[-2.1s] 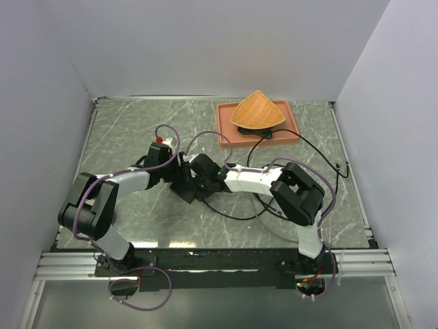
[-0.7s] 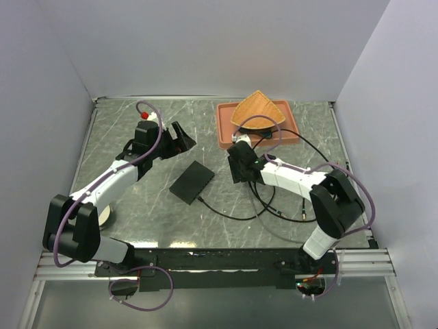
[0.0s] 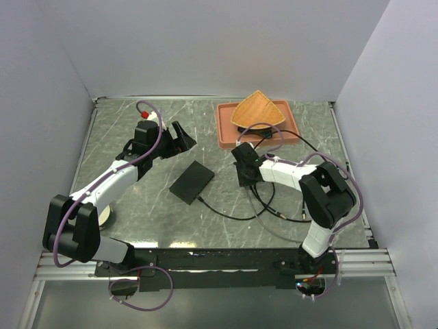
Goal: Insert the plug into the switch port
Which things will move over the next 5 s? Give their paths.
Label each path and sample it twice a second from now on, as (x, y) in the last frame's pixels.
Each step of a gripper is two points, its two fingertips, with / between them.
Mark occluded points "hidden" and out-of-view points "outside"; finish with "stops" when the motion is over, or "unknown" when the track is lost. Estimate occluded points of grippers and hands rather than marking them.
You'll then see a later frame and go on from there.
grey network cable: (266, 222) (287, 175) (292, 159) (272, 189) (261, 202) (260, 201) (260, 198) (259, 195) (259, 191) (256, 190) (254, 192)
robot's left gripper: (178, 148)/(195, 142) (177, 148)/(194, 142) (177, 148)/(194, 142) (193, 151)/(205, 148) (210, 153)/(216, 153) (212, 153)/(220, 153) (213, 154)/(219, 158) (222, 162)/(223, 163) (224, 151)/(225, 151) (224, 151)/(224, 152) (219, 147)/(221, 148)
robot's right gripper: (245, 184)/(245, 184) (258, 139)/(258, 139) (298, 118)/(298, 118) (239, 172)/(239, 172) (227, 175)/(227, 175) (227, 175)/(227, 175) (225, 175)/(225, 175) (225, 175)/(225, 175) (226, 166)/(238, 155) (215, 163)/(222, 156) (219, 155)/(219, 155)

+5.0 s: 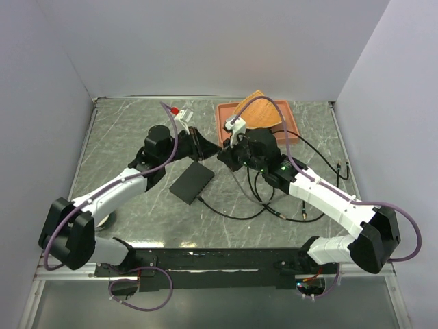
grey network cable: (253, 192) (261, 191) (259, 195) (258, 193) (255, 177) (252, 170) (252, 175) (253, 180) (253, 182) (255, 187) (258, 198)
robot's left gripper: (220, 148)/(221, 148) (201, 140)/(214, 145) (211, 153)/(216, 162) (223, 165)/(224, 169) (222, 150)/(222, 151) (218, 141)/(218, 141) (219, 144)/(219, 144) (221, 144)/(221, 144) (219, 142)/(220, 142) (191, 141)/(204, 134) (165, 155)/(182, 146)
robot's right gripper: (219, 155)/(219, 155) (228, 158)/(228, 158) (221, 173)/(221, 173) (221, 173)/(221, 173) (223, 171)/(231, 155) (225, 159)/(240, 143) (220, 159)/(230, 149) (221, 152)/(226, 147) (222, 149)/(222, 149) (224, 156)/(224, 156) (225, 182)/(225, 182)

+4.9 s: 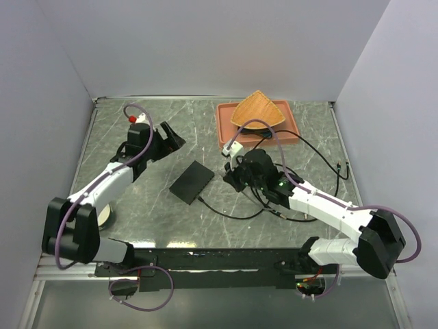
grey network cable: (259, 197) (257, 202) (252, 204) (249, 204) stops
robot's left gripper: (167, 150)/(184, 141) (170, 169)/(187, 160) (174, 173)/(189, 164) (176, 174)/(191, 166) (177, 174)/(191, 166) (178, 174)/(192, 166) (179, 174)/(192, 167) (181, 174)/(193, 167) (182, 173)/(195, 167) stops
robot's right gripper: (225, 177)/(225, 177) (222, 188)/(222, 188) (216, 197)/(216, 197) (209, 197)/(209, 197) (208, 198)/(208, 198) (209, 196)/(209, 196) stops

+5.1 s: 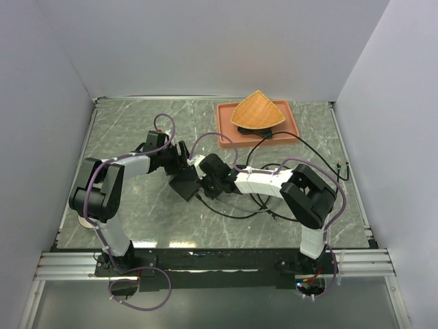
black network switch: (191, 180) (191, 178) (191, 176) (191, 176) (191, 175) (190, 172) (190, 171) (191, 174) stops
robot's left gripper: (184, 171)/(197, 166) (184, 170)/(197, 165) (183, 169)/(196, 164) (183, 169)/(195, 165) (184, 168)/(195, 165) (184, 165)/(193, 163) (184, 164)/(194, 162) (178, 172)/(194, 166) (164, 161)/(182, 154) (159, 151)/(177, 145) (160, 152)/(178, 146)
robot's right gripper: (207, 193)/(207, 193) (207, 190)/(207, 190) (208, 188)/(208, 188) (207, 188)/(207, 188) (206, 187)/(206, 187) (204, 185)/(204, 185) (204, 184)/(204, 184) (198, 182)/(210, 173) (220, 162)/(240, 155) (244, 160)/(265, 161) (248, 164)/(268, 167)

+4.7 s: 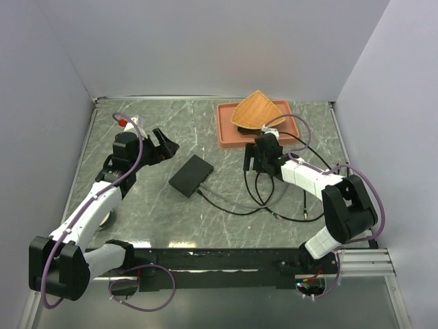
long black cable: (293, 175) (293, 175) (290, 174) (285, 172) (287, 162) (287, 161) (284, 169) (282, 175) (282, 175) (282, 177) (281, 180)
robot's left gripper: (159, 151)/(177, 145) (161, 152)/(179, 146) (163, 152)/(180, 145) (163, 152)/(181, 146) (165, 153)/(182, 147) (167, 151)/(183, 146) (169, 152)/(185, 147) (170, 154)/(186, 148) (171, 153)/(187, 148) (171, 154)/(187, 148) (182, 152)/(194, 148)
robot's right gripper: (247, 165)/(267, 167) (246, 167)/(264, 168) (236, 161)/(250, 162) (242, 160)/(242, 160) (245, 133)/(245, 133) (283, 121)/(283, 121) (254, 149)/(274, 153) (244, 160)/(263, 158) (244, 182)/(257, 180) (253, 186)/(253, 186) (249, 168)/(249, 168)

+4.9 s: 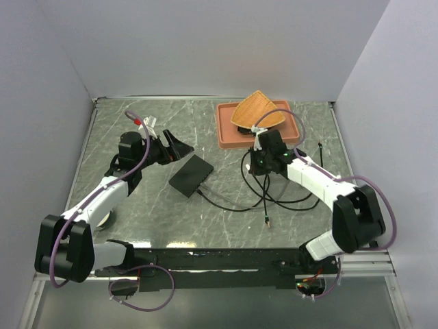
robot's left gripper: (180, 152)/(193, 148) (206, 157)/(214, 153) (217, 154)/(223, 153) (223, 156)/(226, 155) (225, 154)/(225, 154) (216, 152)/(217, 152) (215, 155)/(216, 155) (215, 155)/(215, 155) (215, 155)/(215, 155) (195, 146)/(206, 151) (190, 148)/(205, 149)
robot's right gripper: (251, 172)/(251, 172) (229, 160)/(229, 160) (223, 164)/(223, 164) (224, 161)/(224, 161) (220, 161)/(228, 157) (216, 163)/(223, 155) (213, 167)/(213, 163) (213, 165)/(213, 163) (214, 163)/(214, 163) (234, 158)/(234, 158) (290, 136)/(290, 135)

